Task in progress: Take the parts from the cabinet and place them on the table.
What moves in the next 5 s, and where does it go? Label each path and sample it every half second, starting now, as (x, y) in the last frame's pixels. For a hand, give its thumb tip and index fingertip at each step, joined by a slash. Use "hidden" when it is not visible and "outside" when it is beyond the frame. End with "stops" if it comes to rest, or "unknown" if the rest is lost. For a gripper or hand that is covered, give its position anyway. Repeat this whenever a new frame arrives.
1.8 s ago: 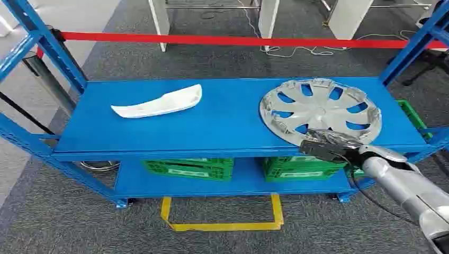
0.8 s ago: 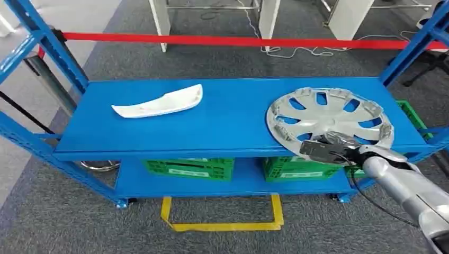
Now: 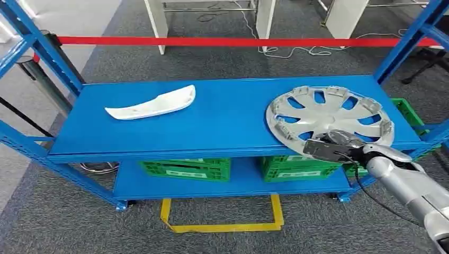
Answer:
grey plastic hubcap: (330, 123) (332, 118) (327, 100) (323, 89) (325, 78) (304, 63) (305, 64) (311, 65) (315, 65) (319, 66) (322, 70)
right robot hand: (313, 147)/(315, 136) (315, 138)/(316, 127) (317, 117)/(315, 105) (319, 107)/(317, 94) (318, 93)/(314, 81) (306, 83)/(302, 71) (304, 83)/(301, 70) (306, 84)/(303, 71) (308, 85)/(304, 72) (313, 87)/(309, 74) (319, 90)/(316, 78)

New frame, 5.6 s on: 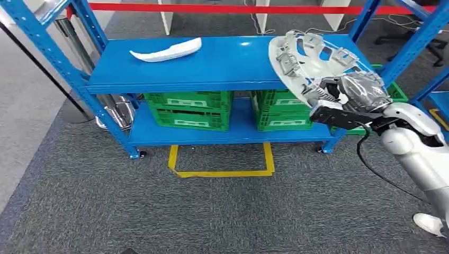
grey plastic hubcap: (325, 74) (333, 72) (327, 69) (320, 71) (312, 71) (303, 76) (274, 77) (268, 75) (259, 73) (267, 70) (279, 64)
right robot hand: (327, 94)/(323, 82) (333, 91)/(328, 79) (333, 91)/(329, 79) (319, 91)/(315, 79) (311, 93)/(306, 80) (299, 99)/(294, 87) (270, 101)/(264, 89) (256, 100)/(250, 88) (249, 96)/(243, 84) (255, 93)/(249, 80) (270, 86)/(265, 73)
human hand on the right: outside outside outside outside outside (432, 104)/(436, 107) (396, 94)/(401, 97) outside outside outside outside

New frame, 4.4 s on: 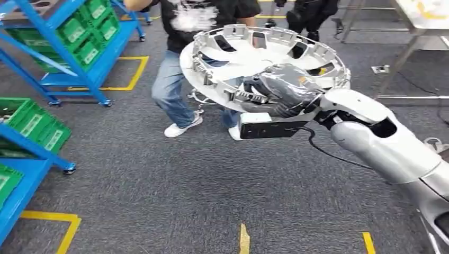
grey plastic hubcap: (265, 71) (276, 65) (292, 60) (303, 61) (311, 64) (313, 64) (324, 65) (325, 68) (335, 61) (320, 67) (304, 72)
right robot hand: (251, 95)/(246, 81) (268, 87)/(262, 74) (279, 81)/(274, 69) (288, 82)/(284, 69) (297, 85)/(293, 73) (303, 86)/(299, 75) (309, 85)/(305, 73) (309, 86)/(305, 74) (311, 91)/(307, 79) (300, 96)/(296, 83) (289, 100)/(284, 87)
human hand on the right: outside outside (139, 67)/(145, 69) (114, 73)/(120, 74) (69, 85)/(75, 85) (17, 101)/(23, 102) outside outside outside outside outside

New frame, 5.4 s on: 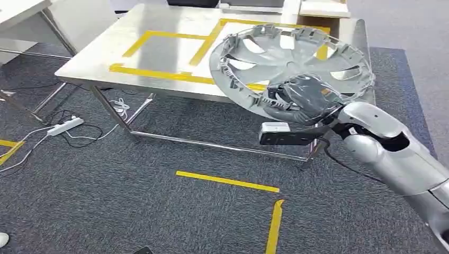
grey plastic hubcap: (292, 74) (290, 73) (290, 74) (287, 76) (266, 83) (240, 91) (225, 101) (217, 110) (230, 118) (249, 126) (254, 124)
right robot hand: (276, 102)/(271, 90) (273, 103)/(268, 91) (271, 104)/(267, 92) (270, 106)/(265, 94) (249, 113)/(245, 100) (223, 122)/(220, 108) (208, 130)/(205, 116) (201, 138)/(198, 124) (209, 145)/(206, 132) (221, 152)/(218, 141) (225, 146)/(221, 126)

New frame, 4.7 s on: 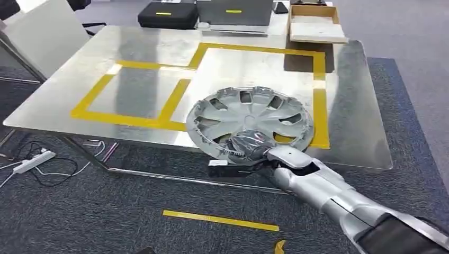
grey plastic hubcap: (250, 125) (257, 124) (248, 122) (252, 120) (250, 111) (250, 97) (250, 84) (256, 79) (260, 76) (272, 74) (310, 77)
right robot hand: (223, 152)/(220, 141) (227, 141)/(221, 116) (227, 122)/(224, 93) (233, 117)/(228, 87) (281, 100)/(288, 70) (298, 93)/(307, 65) (302, 99)/(309, 70) (304, 98)/(312, 69) (304, 105)/(311, 77) (307, 113)/(315, 85) (317, 118)/(326, 89)

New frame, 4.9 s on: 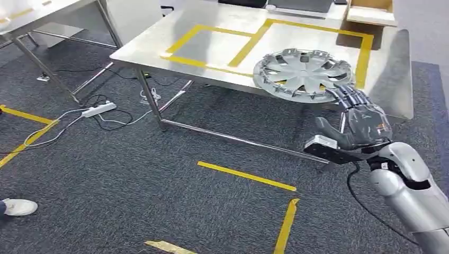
grey plastic hubcap: (304, 76) (334, 80) (380, 91) (416, 101) (433, 113) (446, 126) hidden hidden hidden hidden hidden
right robot hand: (316, 118)/(326, 89) (321, 120)/(330, 90) (323, 126)/(330, 94) (320, 129)/(327, 96) (325, 129)/(332, 97) (332, 129)/(340, 96) (349, 121)/(360, 86) (354, 115)/(365, 80) (349, 126)/(357, 93) (352, 140)/(358, 107) (353, 148)/(359, 116)
human hand on the left: outside outside outside outside outside outside outside (107, 1)/(103, 4) outside outside (248, 1)/(243, 4)
human hand on the right: outside outside (11, 98)/(18, 98) (44, 86)/(50, 87) (83, 76)/(89, 76) (122, 66)/(127, 67) (166, 58)/(171, 58) (202, 56)/(207, 58) (248, 57)/(253, 58) (290, 61)/(295, 63) (316, 63)/(320, 65)

